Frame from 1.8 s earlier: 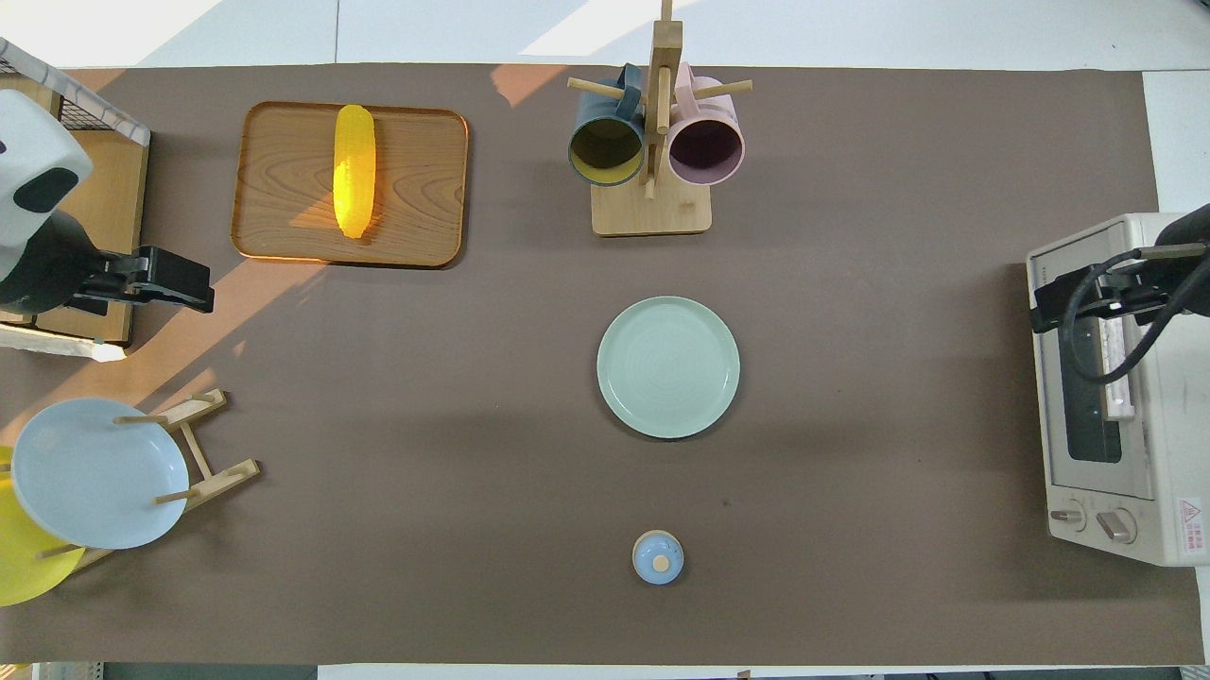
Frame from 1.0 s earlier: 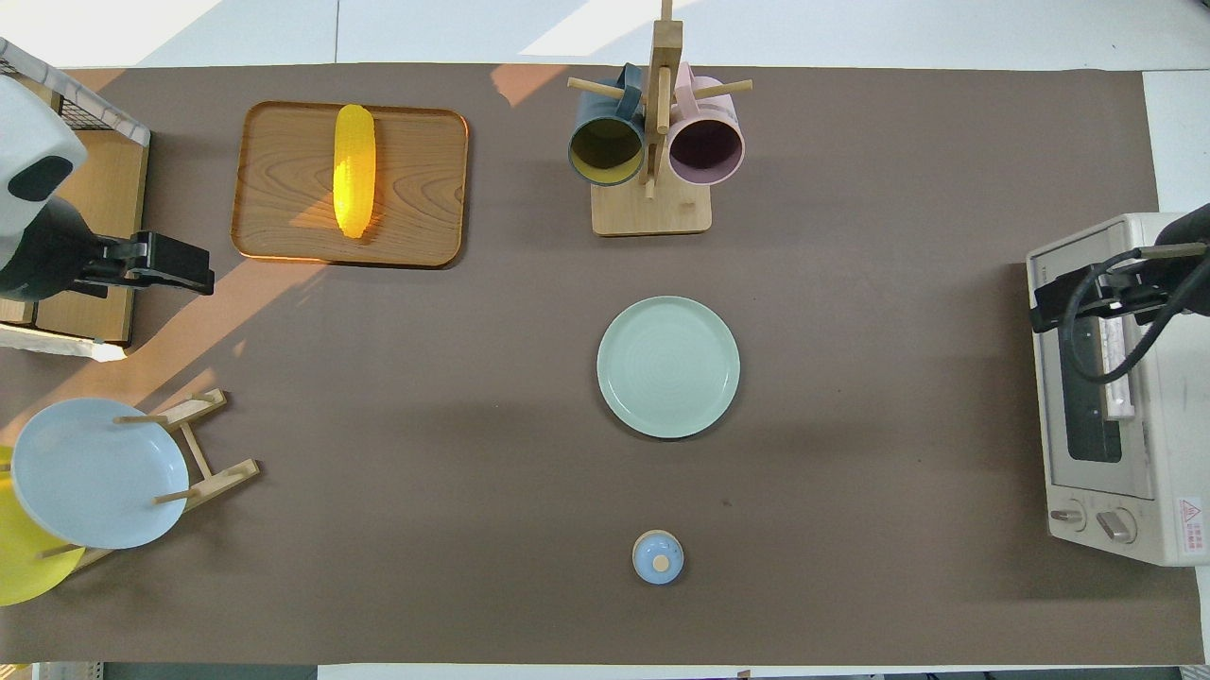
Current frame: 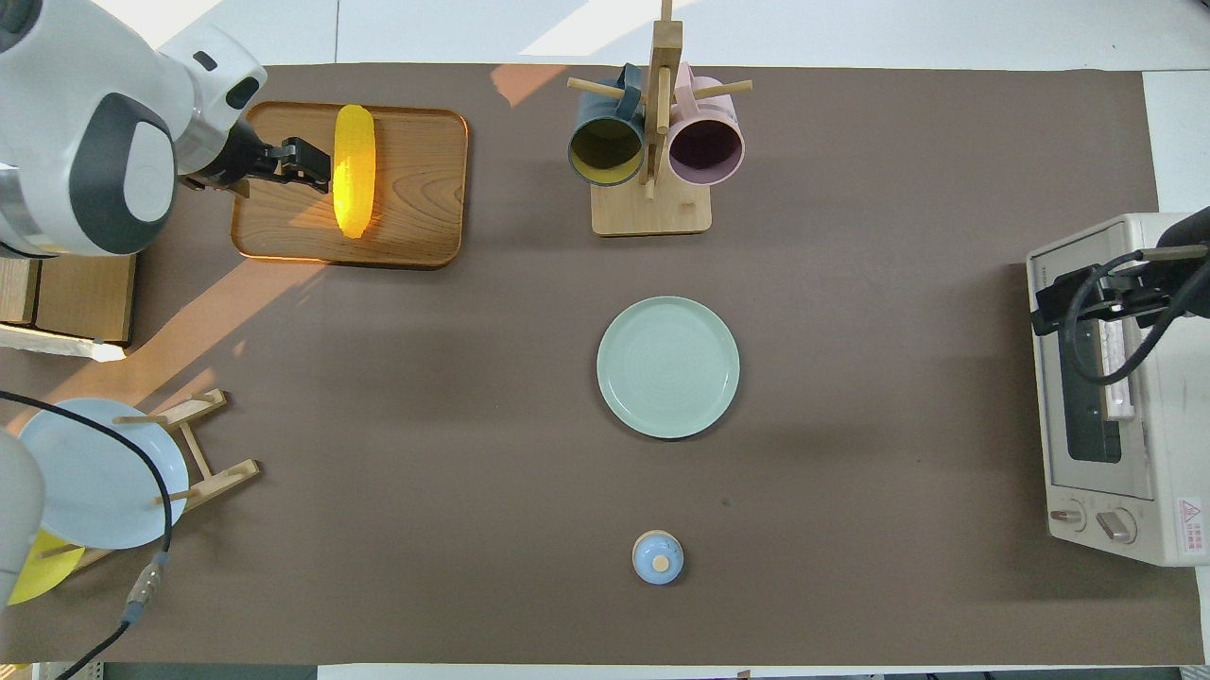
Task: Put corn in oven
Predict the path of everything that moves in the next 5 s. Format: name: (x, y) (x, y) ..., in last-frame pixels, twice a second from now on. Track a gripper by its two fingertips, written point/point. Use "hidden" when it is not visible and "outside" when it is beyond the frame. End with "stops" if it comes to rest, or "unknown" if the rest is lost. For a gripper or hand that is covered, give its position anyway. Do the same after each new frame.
yellow corn cob: (354, 170) (354, 170) (351, 170) (352, 167) (356, 177) (421, 259) (557, 363) (664, 405) (692, 397) (690, 386) (690, 383)
oven door with glass window: (1093, 361) (1093, 361) (1093, 361) (1093, 361) (1081, 361) (1038, 363) (995, 368) (981, 370) stops
robot's left gripper: (318, 181)/(244, 187) (367, 159)/(303, 158) (378, 161)/(316, 156) (372, 160)/(335, 157) (362, 142)/(322, 147) (438, 256)/(392, 261) (591, 347)/(547, 350) (684, 380)/(643, 383) (708, 373)/(668, 377) (703, 352)/(640, 360) (548, 279)/(470, 289)
robot's right gripper: (1138, 316)/(1041, 323) (1136, 323)/(1063, 327) (1110, 336)/(1109, 336) (1123, 347)/(1122, 347) (1108, 350)/(1107, 350) (991, 340)/(990, 340) (926, 347)/(925, 347) (914, 356)/(913, 356) (891, 355)/(890, 355) (922, 339)/(869, 332) (846, 329)/(772, 325)

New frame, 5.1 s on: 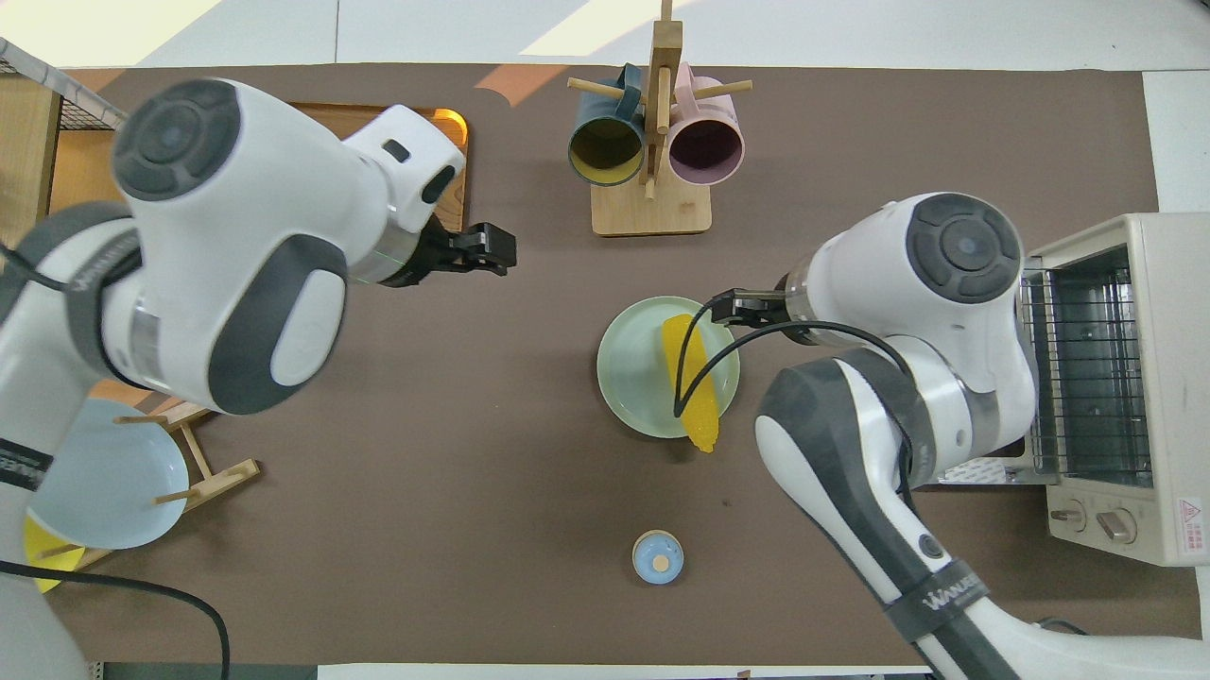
yellow corn cob: (690, 383) hidden hidden hidden (794, 340) (962, 375) (1091, 381) hidden hidden (1102, 389) (1102, 389)
pale green plate: (667, 366) hidden (669, 366) (681, 357) (758, 343) (937, 379) (1065, 382) hidden hidden (1085, 378) (1085, 378)
robot's left gripper: (500, 261)/(419, 271) (274, 226)/(185, 231) (204, 281)/(106, 280) (210, 289)/(113, 287) (214, 285)/(118, 283) (215, 285)/(118, 283) (202, 283)/(105, 283) stops
robot's right gripper: (806, 325)/(730, 319) (650, 343)/(580, 337) (625, 343)/(592, 340) (616, 350)/(610, 350) (679, 339)/(677, 339) (848, 379)/(846, 379) (995, 367)/(992, 367) (1018, 373)/(1015, 373) (1032, 376)/(1007, 376) (992, 349)/(963, 347) (885, 352)/(885, 352)

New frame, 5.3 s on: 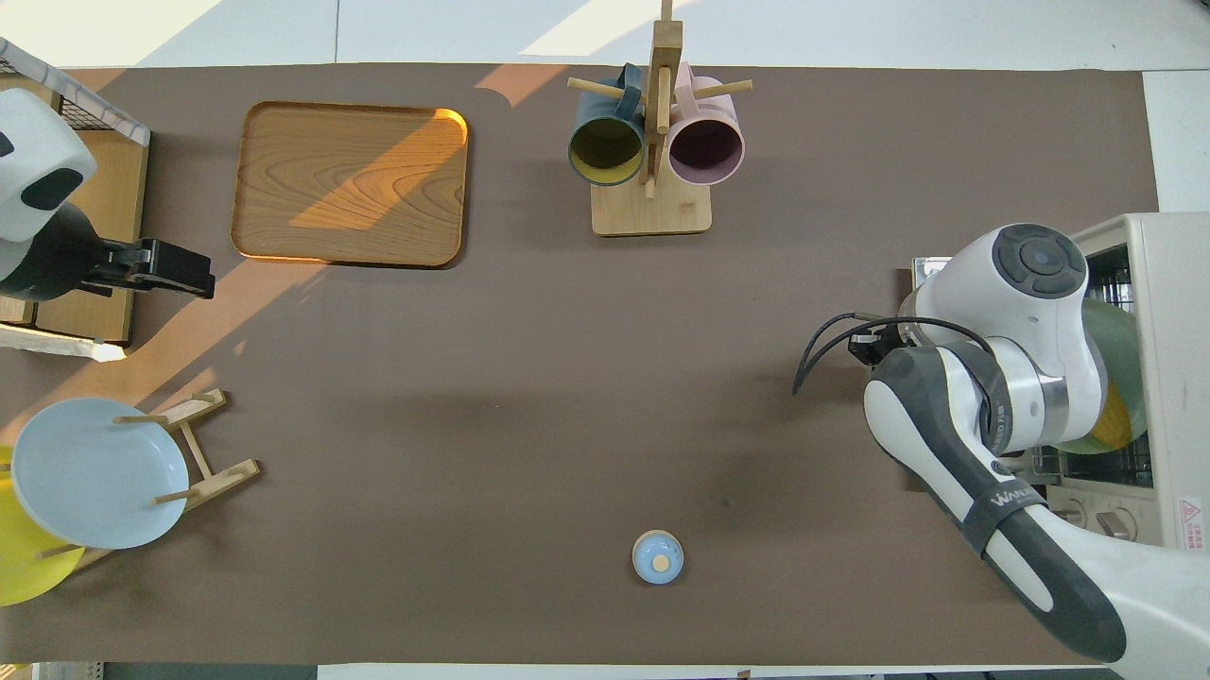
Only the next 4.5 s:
pale green plate: (1085, 378) (1085, 378) (1091, 376) hidden (1140, 374) stops
oven door with glass window: (981, 370) (981, 370) (987, 369) (1056, 363) (1088, 361) stops
robot's right gripper: (877, 368)/(877, 368) (890, 381)/(889, 381) (910, 379)/(910, 379) (1024, 368)/(1024, 368) (1102, 362)/(1101, 362) (1071, 326)/(1051, 327) (1108, 304)/(1015, 304) (1134, 308)/(1032, 308) (1132, 315)/(1031, 315) (1146, 317)/(1044, 315)

